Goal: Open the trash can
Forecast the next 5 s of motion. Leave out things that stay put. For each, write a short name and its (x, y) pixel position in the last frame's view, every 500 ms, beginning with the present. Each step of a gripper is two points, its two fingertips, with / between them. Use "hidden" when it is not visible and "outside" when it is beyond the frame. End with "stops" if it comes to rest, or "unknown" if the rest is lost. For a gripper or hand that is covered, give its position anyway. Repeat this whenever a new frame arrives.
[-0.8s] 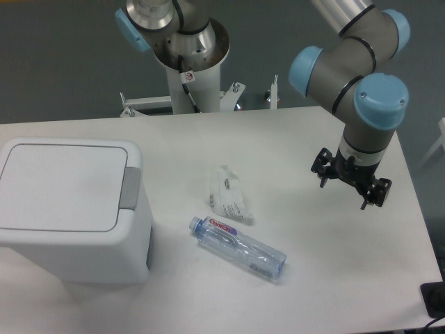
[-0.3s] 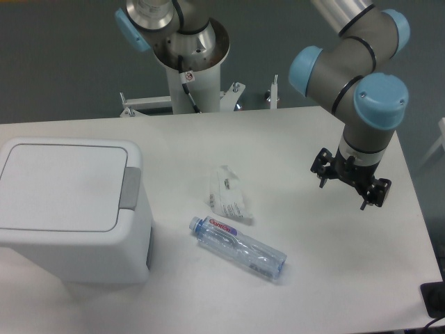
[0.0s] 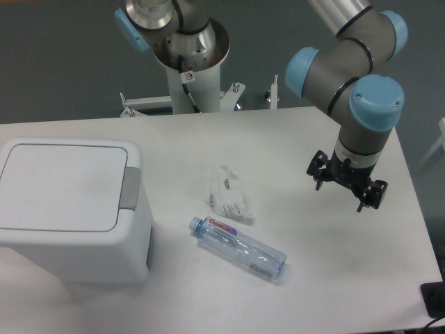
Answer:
white trash can lid: (61, 187) (61, 187) (61, 187) (61, 187) (61, 187) (61, 187) (61, 187) (33, 173) (8, 168) (7, 173) (7, 173)
gripper: (359, 208)/(322, 187) (341, 218)/(299, 205) (327, 231)/(284, 222) (304, 236)/(257, 229) (268, 227)/(218, 215) (219, 207)/(168, 192) (194, 210)/(144, 194) (187, 209)/(137, 194) (186, 208)/(136, 193) (199, 209)/(148, 194) (286, 205)/(234, 198)

